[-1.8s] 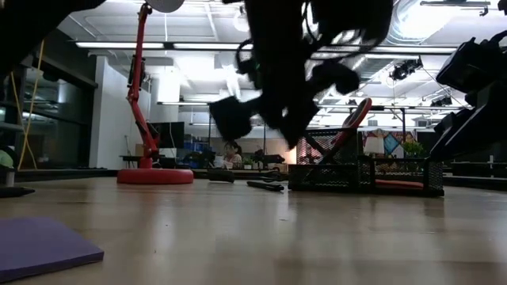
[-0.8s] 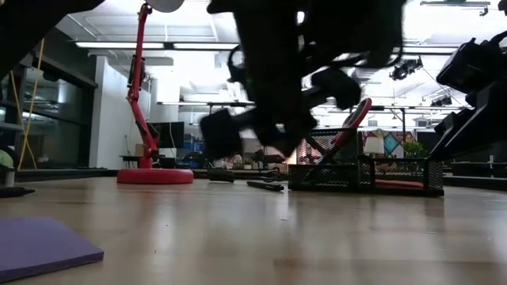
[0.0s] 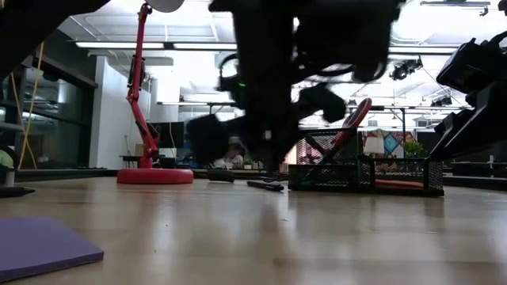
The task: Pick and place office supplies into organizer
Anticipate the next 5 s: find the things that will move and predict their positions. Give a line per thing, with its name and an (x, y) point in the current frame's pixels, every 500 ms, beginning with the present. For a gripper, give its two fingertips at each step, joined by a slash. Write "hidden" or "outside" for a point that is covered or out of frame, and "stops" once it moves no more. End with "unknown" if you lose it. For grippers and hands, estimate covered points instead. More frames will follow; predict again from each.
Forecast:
black pen with clip: (265, 186) (265, 186) (265, 186) (267, 186) (268, 185) (265, 181) (290, 136) (315, 90) (333, 74) (347, 78) (336, 97)
robot's left gripper: (276, 159)/(277, 158) (251, 163)/(267, 159) (262, 170)/(277, 166) (272, 181)/(284, 178) (274, 182)/(277, 181) (273, 178)/(275, 177) (277, 140)/(278, 140) (309, 81)/(310, 80) (368, 13)/(367, 12) (366, 31)/(365, 30) (349, 59)/(349, 59)

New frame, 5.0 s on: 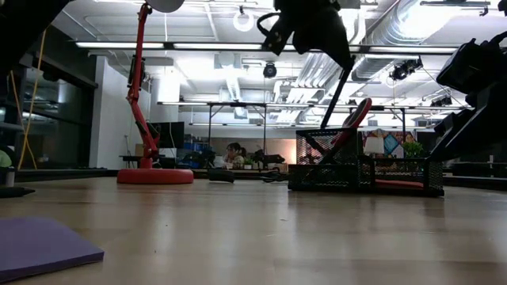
black pen with clip: (336, 97) (331, 139) stops
robot's left gripper: (349, 59)/(349, 59) (339, 71)/(339, 68) (330, 71)/(335, 63) (280, 70)/(300, 58) (269, 70)/(293, 65) (234, 87)/(258, 85) (212, 63)/(236, 62) (162, 58)/(181, 57) (160, 76)/(176, 82) (230, 102)/(238, 102) (145, 134)/(152, 129)

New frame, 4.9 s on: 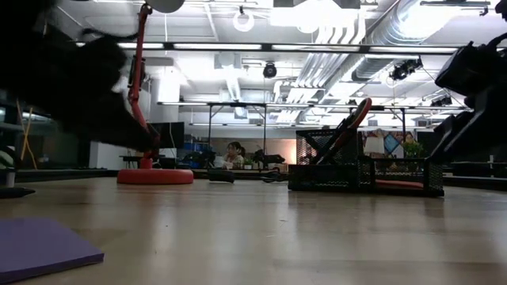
black pointed pen: (6, 192) (6, 192) (6, 192) (6, 192) (6, 192) (6, 192) (6, 192) (6, 192) (28, 186) (64, 177) (101, 145)
robot's left gripper: (159, 136)/(165, 134) (98, 106)/(93, 93) (73, 124)/(64, 105) (43, 133)/(40, 121) outside/(8, 156) outside outside outside outside outside (44, 110)/(45, 111)

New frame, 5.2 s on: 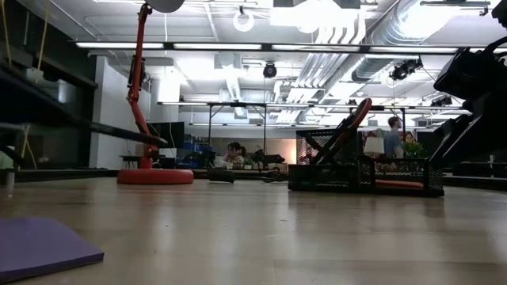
black pointed pen: (116, 132) (165, 105) (220, 82) (286, 74) (302, 84) (308, 101) (312, 115) (316, 114) (305, 123) (298, 128) (298, 128)
robot's left gripper: (69, 98)/(70, 101) (141, 78)/(142, 81) (206, 53)/(207, 55) (276, 43)/(276, 43) (301, 49)/(301, 49) (305, 69)/(306, 70) (303, 83)/(302, 84) (316, 76)/(316, 77) (302, 81)/(301, 84) (252, 87)/(246, 95) (264, 117)/(262, 112)

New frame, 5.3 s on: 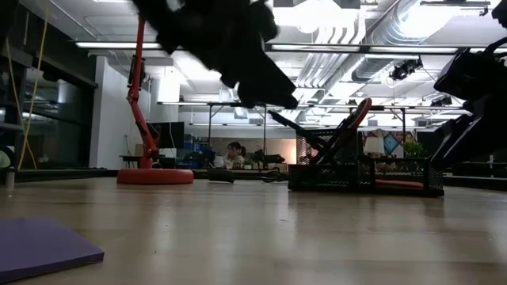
robot's left gripper: (298, 95)/(295, 83) (257, 70)/(262, 59) (261, 111)/(271, 101) (267, 99)/(278, 88) (268, 103)/(280, 93) (278, 114)/(290, 103) (283, 117)/(288, 113) (286, 113)/(287, 112) (301, 102)/(301, 102) (279, 108)/(290, 105) (277, 117)/(290, 113)

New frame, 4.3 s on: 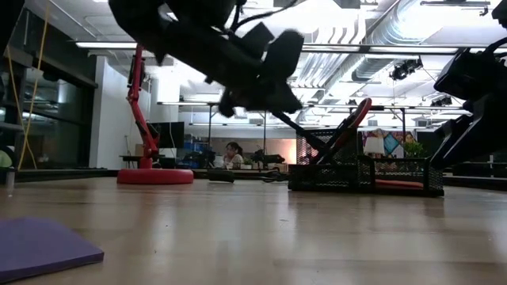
black pointed pen: (298, 128) (300, 130) (301, 131) (304, 131) (303, 129) (302, 128) (303, 131) (305, 136) (307, 141) stops
robot's left gripper: (300, 100)/(304, 98) (275, 117)/(289, 113) (279, 113)/(290, 109) (282, 112)/(286, 111) (288, 105)/(291, 105) (286, 98)/(288, 98) (284, 112)/(286, 112) (300, 107)/(303, 107) (306, 80)/(310, 79) (275, 95)/(276, 95) (277, 108)/(286, 100)

